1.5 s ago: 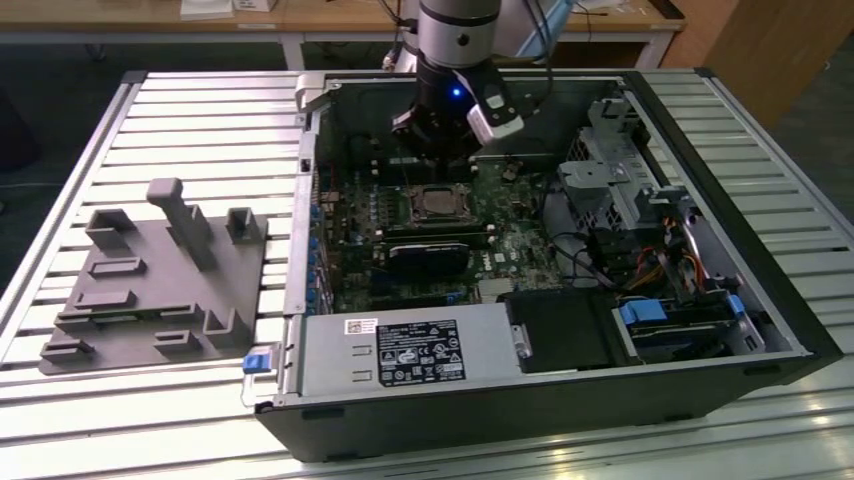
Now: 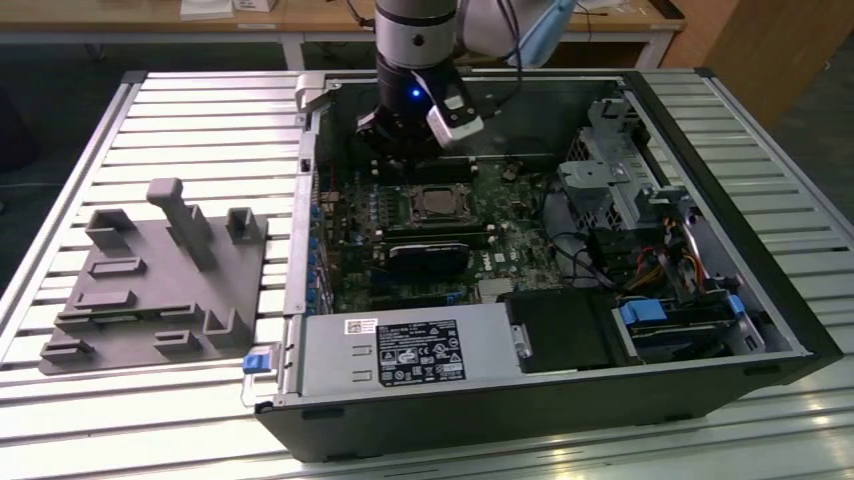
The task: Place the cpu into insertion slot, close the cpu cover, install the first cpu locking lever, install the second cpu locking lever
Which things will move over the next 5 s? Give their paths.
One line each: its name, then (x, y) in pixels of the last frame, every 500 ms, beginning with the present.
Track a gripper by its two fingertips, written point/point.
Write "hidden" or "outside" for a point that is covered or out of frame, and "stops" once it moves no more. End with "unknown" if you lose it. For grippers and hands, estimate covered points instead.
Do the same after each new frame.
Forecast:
metal CPU locking lever: (404, 171) (404, 171) (404, 171) (404, 171) (404, 170) (404, 170) (404, 170) (406, 170) (413, 171) (420, 173) (427, 175)
gripper: (410, 187)/(409, 187) (399, 187)/(399, 187) (394, 184)/(394, 184) (393, 177)/(393, 177) (392, 171)/(392, 171) (391, 166)/(391, 166) (391, 165)/(391, 165) (393, 165)/(392, 165) (398, 165)/(398, 165) (405, 164)/(404, 164) (411, 164)/(411, 164)

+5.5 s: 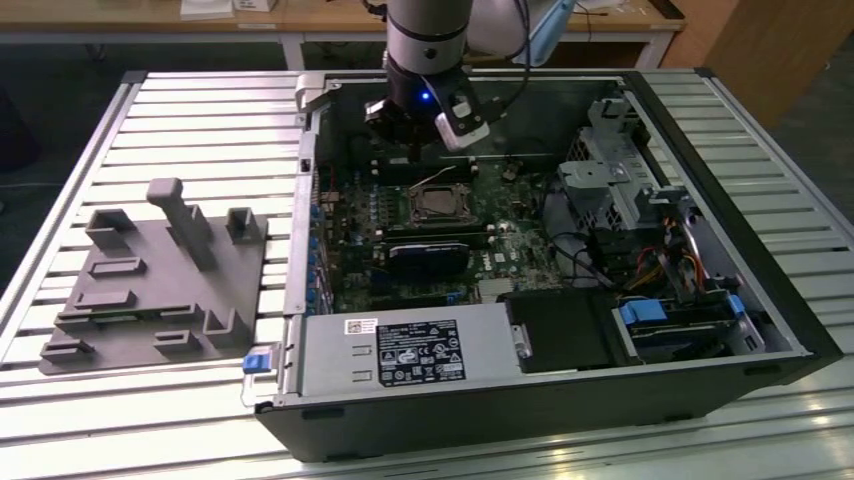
gripper: (415, 164)/(414, 164) (415, 164)/(415, 164) (416, 164)/(415, 164) (421, 164)/(421, 164) (428, 164)/(427, 164) (434, 164)/(434, 164) (438, 165)/(437, 165) (438, 169)/(438, 169) stops

